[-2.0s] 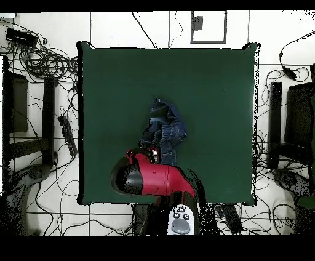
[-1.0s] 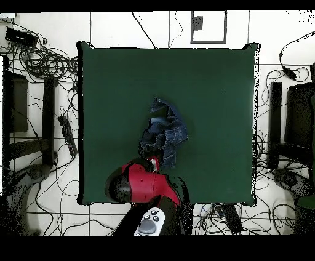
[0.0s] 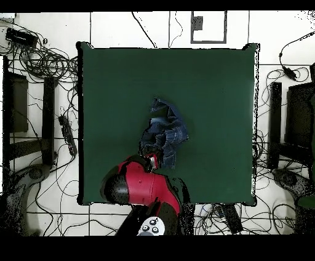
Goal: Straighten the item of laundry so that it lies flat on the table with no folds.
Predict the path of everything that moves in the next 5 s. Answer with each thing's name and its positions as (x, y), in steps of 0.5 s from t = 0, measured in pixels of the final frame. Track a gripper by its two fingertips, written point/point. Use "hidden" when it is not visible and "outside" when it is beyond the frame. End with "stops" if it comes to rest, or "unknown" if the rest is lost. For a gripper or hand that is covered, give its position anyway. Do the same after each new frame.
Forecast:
gripper: (147, 154)/(157, 153) (150, 146)/(160, 146) (155, 135)/(165, 134) (157, 133)/(167, 133) (161, 132)/(172, 132) (164, 134)/(175, 134) (159, 142)/(169, 142) (153, 143)/(163, 143) (151, 145)/(160, 144) (157, 146)/(166, 145) (161, 144)/(170, 144)

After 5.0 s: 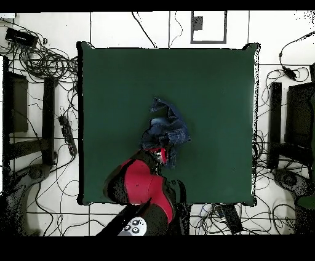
blue denim jeans: (164, 137) (165, 138) (169, 143) stops
gripper: (160, 145)/(169, 144) (166, 140)/(176, 140) (166, 136)/(176, 136) (161, 136)/(171, 135) (159, 135)/(169, 135) (159, 131)/(169, 131) (153, 129)/(164, 129) (153, 127)/(163, 127) (153, 125)/(163, 125) (157, 124)/(167, 124) (168, 124)/(178, 125)

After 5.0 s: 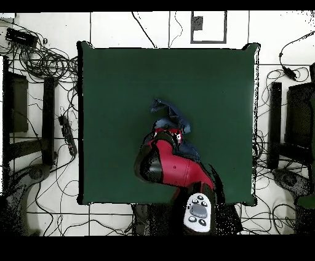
gripper: (169, 124)/(179, 125) (173, 122)/(183, 123) (176, 119)/(176, 119) (163, 115)/(163, 115) (150, 117)/(150, 117) (122, 123)/(122, 123) (98, 137)/(98, 137) (121, 132)/(130, 136) (153, 121)/(163, 126) (181, 112)/(190, 117) (171, 116)/(180, 121)

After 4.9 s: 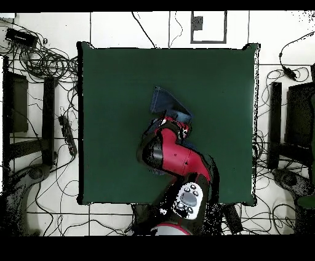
blue denim jeans: (169, 139) (168, 138) (168, 138) (167, 139) (160, 141) (154, 141) (149, 139) (146, 139) (135, 138) (124, 136) (122, 137)
gripper: (174, 116)/(183, 120) (169, 115)/(175, 117) (175, 115)/(175, 115) (164, 118)/(164, 118) (132, 120)/(132, 120) (106, 127)/(106, 127) (107, 127)/(107, 127) (105, 126)/(105, 126) (88, 128)/(88, 128) (74, 129)/(74, 129) (70, 128)/(70, 128)

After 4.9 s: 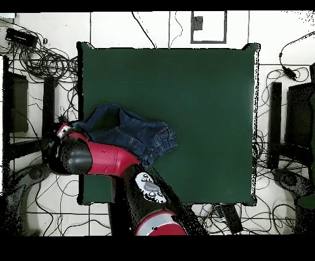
blue denim jeans: (123, 136) (116, 138) (111, 139) (108, 140) (101, 142) (99, 143) (100, 144) (106, 144) (109, 144) stops
gripper: (72, 128)/(72, 128) (59, 133)/(59, 133) (60, 144)/(60, 144) (58, 150)/(58, 150) (47, 155)/(47, 155) (53, 163)/(53, 163) (54, 168)/(54, 168) (57, 172)/(67, 177) (76, 169)/(86, 173) (106, 170)/(115, 173) (125, 160)/(134, 164)

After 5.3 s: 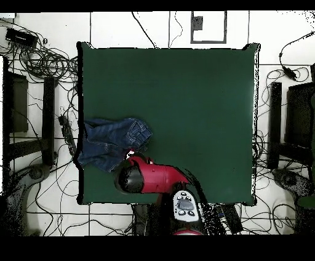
gripper: (137, 151)/(145, 156) (146, 143)/(154, 148) (146, 143)/(154, 148) (147, 142)/(155, 147) (147, 140)/(155, 146) (138, 137)/(146, 143) (134, 133)/(143, 138) (137, 126)/(145, 132) (140, 124)/(148, 129) (143, 130)/(152, 135) (144, 132)/(153, 137)

